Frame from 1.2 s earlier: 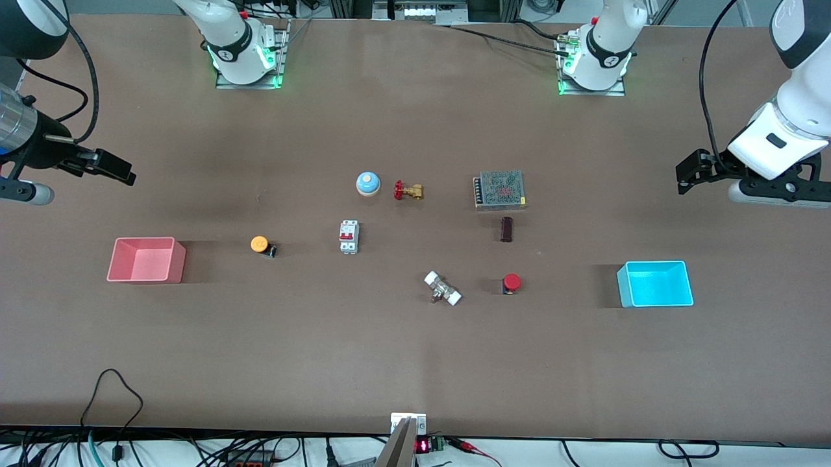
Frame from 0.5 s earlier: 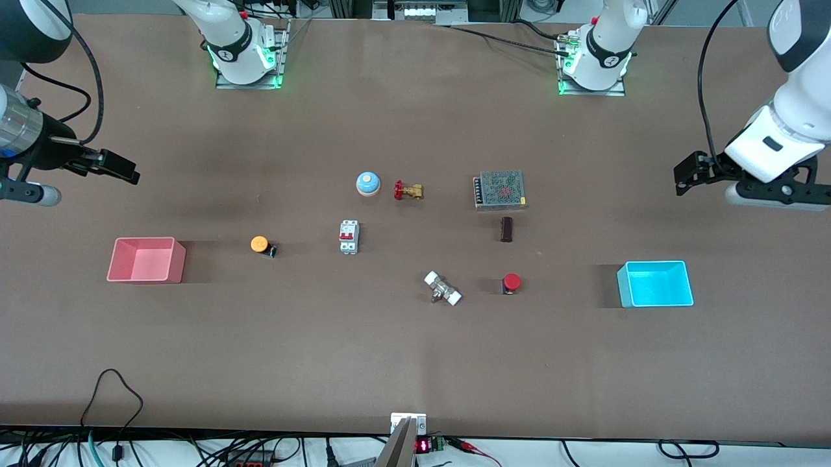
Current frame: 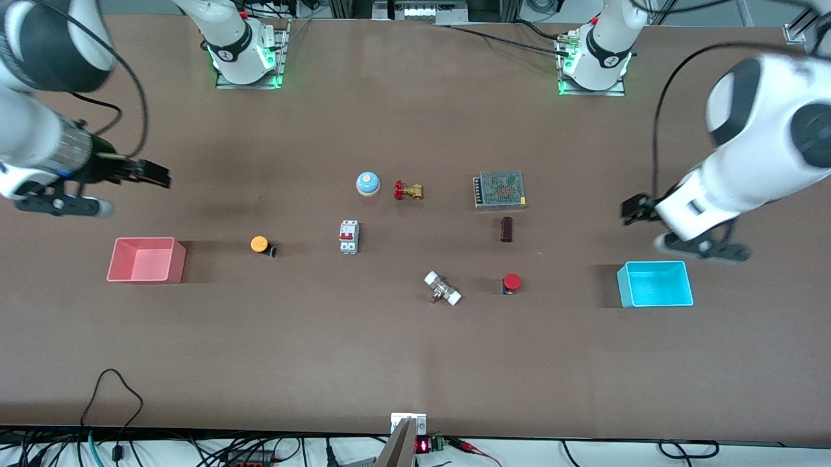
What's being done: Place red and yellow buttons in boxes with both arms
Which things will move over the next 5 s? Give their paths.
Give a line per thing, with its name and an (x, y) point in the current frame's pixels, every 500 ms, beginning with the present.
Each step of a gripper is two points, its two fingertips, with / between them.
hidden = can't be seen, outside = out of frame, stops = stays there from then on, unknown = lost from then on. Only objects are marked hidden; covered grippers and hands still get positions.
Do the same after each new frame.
yellow push button: (262, 246) (262, 246) (262, 246) (262, 246) (262, 246) (260, 246) (245, 245) (229, 244) (155, 235) (135, 247) (141, 255)
red push button: (510, 284) hidden hidden hidden hidden hidden hidden (669, 279) (657, 280) (652, 284) (647, 286)
robot's left gripper: (627, 221)/(673, 229) (530, 266)/(571, 271) (500, 292)/(536, 294) (492, 290)/(527, 292) (498, 288)/(517, 289) (508, 292)/(521, 293) (595, 297)/(611, 297) (662, 282)/(677, 281) (648, 283)/(663, 282) (647, 289)/(661, 288) (640, 290)/(660, 290)
robot's right gripper: (120, 179)/(165, 183) (199, 216)/(237, 220) (230, 234)/(265, 238) (238, 243)/(270, 251) (242, 244)/(274, 251) (244, 246)/(271, 251) (251, 248)/(266, 251) (227, 253)/(243, 254) (129, 244)/(148, 242) (129, 258)/(146, 257) (133, 264)/(149, 263)

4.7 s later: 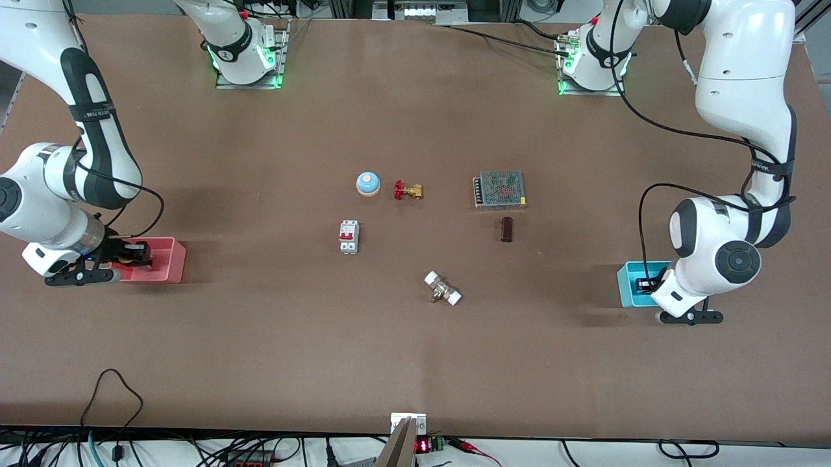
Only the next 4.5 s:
robot's left gripper: (643, 290)/(658, 289) (637, 291)/(666, 290) (650, 280)/(690, 279) (668, 245)/(716, 248) (680, 243)/(732, 248) (675, 209)/(725, 213) (669, 188)/(718, 194) stops
robot's right gripper: (130, 263)/(147, 261) (136, 264)/(152, 263) (136, 265)/(157, 263) (116, 264)/(153, 262) (90, 210)/(137, 208) (98, 180)/(149, 180) stops

